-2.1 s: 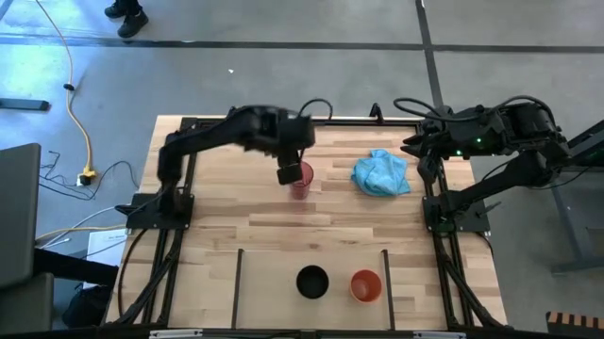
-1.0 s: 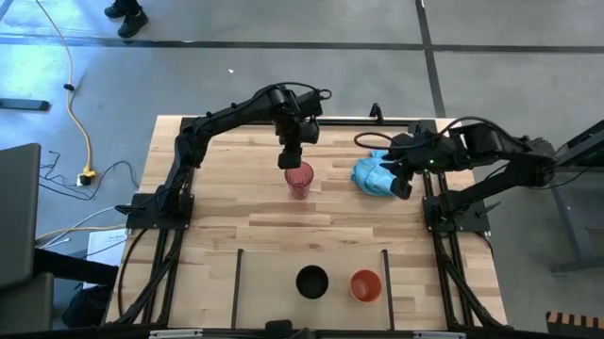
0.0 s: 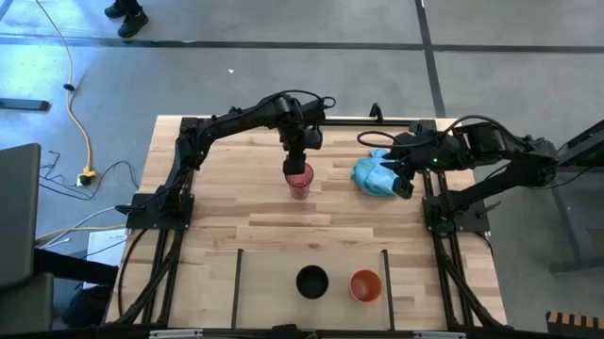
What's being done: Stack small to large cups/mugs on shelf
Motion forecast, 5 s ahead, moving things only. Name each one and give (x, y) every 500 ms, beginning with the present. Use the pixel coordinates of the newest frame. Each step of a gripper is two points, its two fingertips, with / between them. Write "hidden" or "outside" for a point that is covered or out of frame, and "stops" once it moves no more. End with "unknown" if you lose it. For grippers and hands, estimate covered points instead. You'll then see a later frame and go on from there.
translucent pink tumbler: (299, 180) (299, 180) (299, 180) (301, 182) (290, 182) (287, 175) (286, 166) (279, 169) (265, 187) (247, 213) (235, 232)
robot's left gripper: (302, 159)/(302, 165) (302, 159)/(302, 165) (304, 161)/(304, 167) (303, 163)/(303, 164) (290, 166)/(290, 166) (292, 156)/(292, 156) (282, 146)/(282, 146) (271, 149)/(271, 149) (257, 164)/(257, 164) (236, 191)/(236, 191) (226, 210)/(226, 210)

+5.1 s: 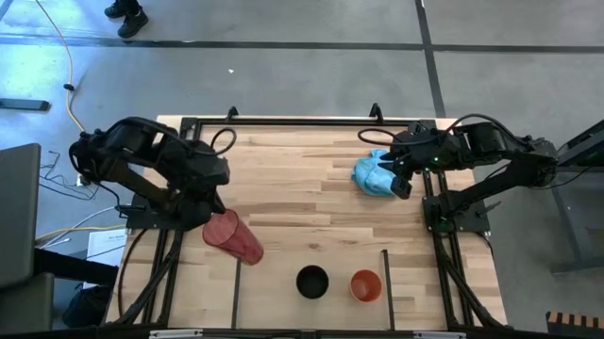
translucent pink tumbler: (232, 236) (237, 246) (242, 255) (246, 265) (250, 268) (251, 273) stops
robot's left gripper: (224, 213)/(224, 213) (226, 221)/(226, 221) (234, 230)/(234, 230) (244, 240)/(244, 240) (248, 247)/(248, 247) (249, 250)/(249, 250) (252, 254)/(252, 254) (251, 254)/(251, 254) (249, 256)/(249, 256) (249, 255)/(249, 258) (247, 259)/(247, 261)

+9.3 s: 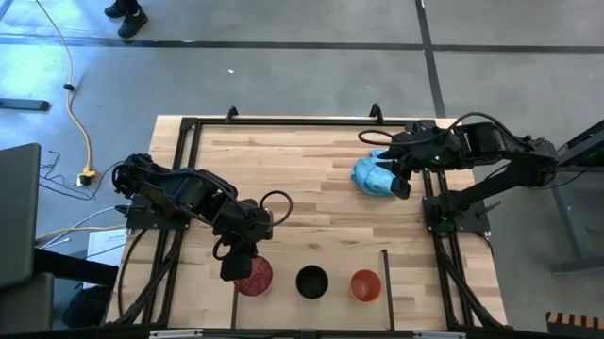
robot's left gripper: (256, 255)/(256, 258) (257, 261)/(257, 264) (261, 258)/(260, 261) (278, 234)/(278, 237) (270, 169)/(270, 173) (252, 132)/(252, 136) (242, 106)/(242, 110) (230, 111)/(231, 114) (226, 127)/(227, 129) (214, 131)/(214, 134) (217, 138)/(217, 141)
robot's right gripper: (376, 164)/(377, 158) (376, 164)/(377, 158) (376, 164)/(377, 158) (374, 163)/(375, 157) (358, 150)/(359, 143) (357, 135)/(358, 127) (375, 121)/(377, 114) (380, 123)/(381, 116) (382, 128)/(383, 122) (404, 134)/(405, 128) (392, 160)/(392, 155)

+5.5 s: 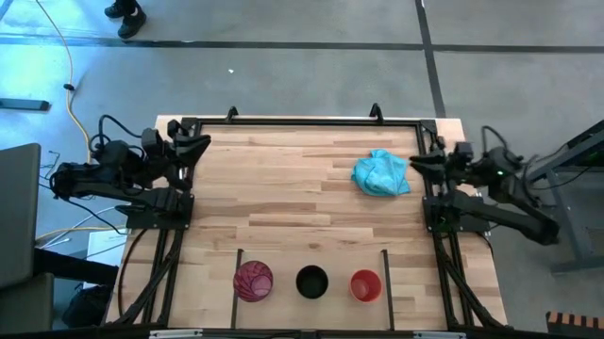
robot's left gripper: (211, 136)/(211, 138) (217, 138)/(217, 140) (218, 140)/(218, 142) (214, 149)/(214, 151) (219, 160)/(219, 162) (221, 163)/(221, 164) (231, 169)/(232, 170) (234, 170)/(234, 171) (235, 171)/(235, 172) (237, 174)/(237, 175) (246, 195)/(247, 197)
robot's right gripper: (411, 162)/(410, 157) (397, 181)/(395, 177) (390, 180)/(389, 175) (394, 179)/(393, 175) (391, 179)/(390, 175) (384, 181)/(383, 178) (383, 180)/(382, 177) (380, 182)/(380, 179) (379, 184)/(379, 182) (378, 192)/(378, 187) (378, 192)/(378, 187)

